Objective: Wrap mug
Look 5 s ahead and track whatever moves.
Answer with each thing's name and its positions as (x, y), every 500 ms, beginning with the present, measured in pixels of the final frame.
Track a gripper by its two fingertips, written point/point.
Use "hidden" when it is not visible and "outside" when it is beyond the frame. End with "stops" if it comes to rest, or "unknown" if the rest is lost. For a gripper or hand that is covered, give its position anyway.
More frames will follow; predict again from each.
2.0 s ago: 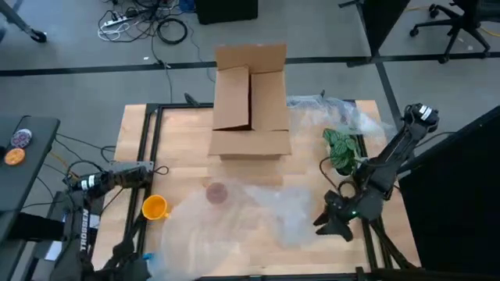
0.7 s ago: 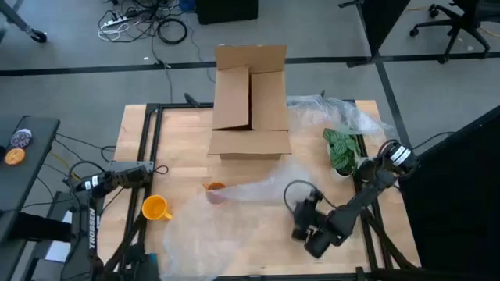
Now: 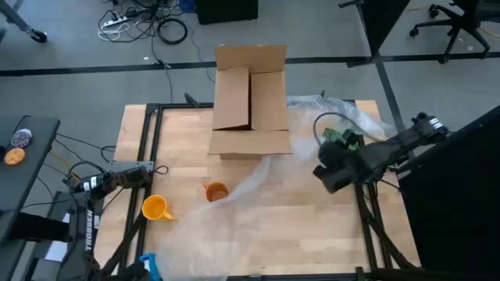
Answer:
clear bubble wrap sheet: (233, 214) (233, 215) (237, 222) (244, 233) (259, 236) (264, 235) (268, 234) (271, 233) stops
dark orange mug: (216, 194) (216, 194) (216, 194) (216, 194) (216, 194) (216, 194) (216, 194) (216, 194) (216, 194) (216, 194) (217, 205)
left gripper: outside outside outside outside (173, 276)/(173, 278) (177, 270)/(177, 273) (181, 264)/(182, 268) (183, 259)/(184, 265) (179, 261)/(180, 267) (174, 263)/(175, 270) (174, 263)/(175, 270)
right gripper: (319, 150)/(317, 155) (284, 199)/(285, 206) (279, 204)/(279, 207) (289, 229)/(289, 232) (291, 200)/(291, 203) (272, 205)/(272, 209) (253, 211)/(253, 216) (231, 212)/(231, 219) (221, 205)/(221, 211) (215, 197)/(215, 202) (217, 208)/(217, 212)

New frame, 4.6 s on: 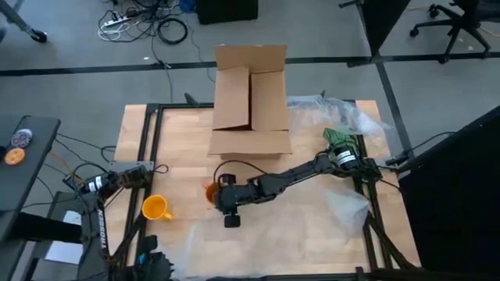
clear bubble wrap sheet: (272, 233) (272, 233) (272, 233) (271, 232) (271, 220) (271, 213) stops
dark orange mug: (216, 194) (217, 208) (217, 222) (220, 232) (236, 218) (238, 206) (232, 207) stops
left gripper: (173, 264)/(174, 270) (175, 263)/(176, 269) (176, 263)/(177, 269) (182, 258)/(183, 263) (187, 253)/(188, 258) (184, 246)/(187, 254) (178, 243)/(181, 253) (172, 245)/(173, 256) (175, 240)/(176, 251) (178, 237)/(179, 240) (193, 227)/(194, 230)
right gripper: (214, 196)/(214, 200) (217, 212)/(218, 215) (221, 227)/(222, 230) (224, 236)/(225, 239) (236, 221)/(238, 224) (237, 210)/(239, 213) (232, 210)/(234, 213) (231, 210)/(233, 214) (229, 227)/(232, 241) (233, 235)/(236, 251) (235, 229)/(237, 244)

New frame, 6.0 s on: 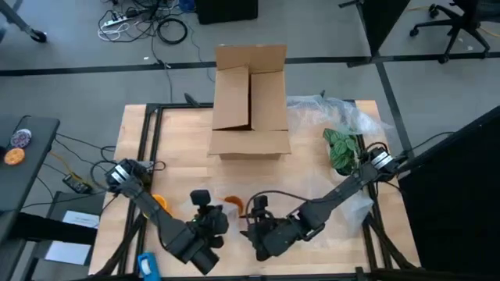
clear bubble wrap sheet: (280, 212) (283, 212) (284, 212) (284, 212) (284, 212) (284, 212) (284, 212) (286, 212) (287, 213) (289, 214) (291, 215)
left gripper: (222, 207)/(223, 209) (228, 199)/(230, 205) (207, 222)/(209, 231) (186, 230)/(189, 239) (187, 219)/(191, 226) (193, 212)/(196, 215) (192, 208)/(194, 212) (198, 180)/(200, 183) (206, 179)/(207, 181) (216, 179)/(217, 182) (225, 182)/(226, 184)
right gripper: (239, 217)/(239, 232) (235, 202)/(236, 216) (235, 197)/(235, 209) (237, 197)/(235, 209) (238, 200)/(236, 212) (238, 205)/(238, 216) (239, 208)/(238, 221) (238, 209)/(238, 222) (238, 203)/(238, 216) (237, 199)/(236, 210) (235, 198)/(234, 206)

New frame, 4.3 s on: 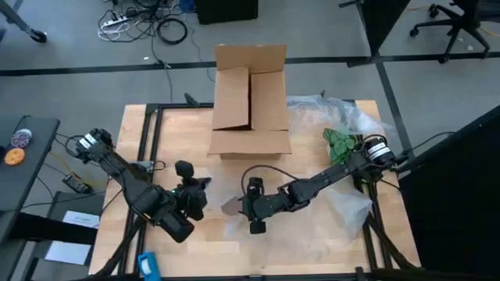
clear bubble wrap sheet: (287, 214) (291, 215) (291, 215) (291, 215) (291, 215) (291, 215) (291, 215) (293, 216) (296, 218) (301, 222) (304, 226)
dark orange mug: (231, 208) (234, 207) (232, 205) (232, 205) (232, 205) (232, 205) (233, 204) (237, 204) (244, 204) (253, 205) (258, 206)
left gripper: (210, 178)/(211, 180) (225, 181)/(226, 183) (225, 183)/(226, 185) (227, 188)/(227, 190) (227, 188)/(227, 191) (226, 190)/(226, 192) (228, 194)/(228, 196) (236, 197)/(236, 199) (247, 197)/(247, 199) (260, 199)/(260, 201) (262, 196)/(262, 198)
right gripper: (237, 200)/(238, 212) (235, 197)/(234, 207) (235, 198)/(234, 204) (235, 195)/(235, 201) (234, 192)/(233, 198) (233, 191)/(230, 196) (235, 193)/(232, 199) (242, 195)/(241, 200) (253, 194)/(252, 199) (261, 196)/(261, 201) (266, 200)/(267, 206)

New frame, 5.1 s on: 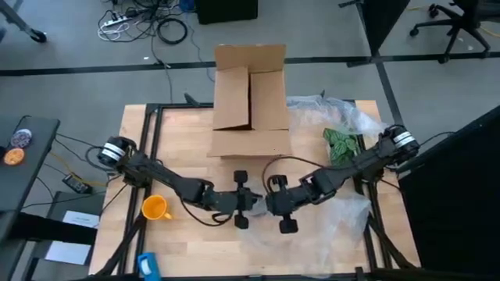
left gripper: (262, 195)/(262, 197) (249, 191)/(249, 194) (255, 199)/(250, 205) (261, 207)/(257, 213) (251, 205)/(249, 213) (242, 205)/(241, 215) (238, 204)/(237, 213) (232, 197)/(231, 208) (232, 194)/(233, 203) (235, 195)/(237, 204) (244, 197)/(246, 206)
right gripper: (267, 201)/(268, 207) (252, 199)/(252, 206) (259, 198)/(260, 208) (262, 198)/(264, 206) (256, 202)/(257, 209) (258, 201)/(258, 206) (256, 200)/(257, 206) (251, 203)/(252, 208) stops

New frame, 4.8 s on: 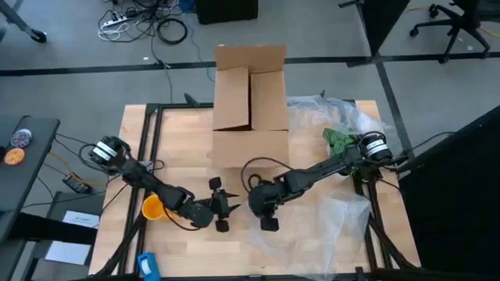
left gripper: (239, 195)/(241, 205) (252, 199)/(253, 208) (258, 199)/(259, 208) (252, 195)/(254, 203) (246, 190)/(249, 199) (244, 188)/(247, 197) (243, 188)/(246, 195) (242, 184)/(245, 191) (243, 185)/(246, 192) stops
right gripper: (253, 203)/(254, 208) (253, 205)/(254, 210) (254, 206)/(255, 211) (257, 205)/(258, 211) (260, 205)/(261, 210) (262, 204)/(262, 210) (263, 204)/(263, 213) (266, 205)/(266, 216) (266, 207)/(267, 216) (269, 208)/(270, 216) (265, 208)/(266, 215)

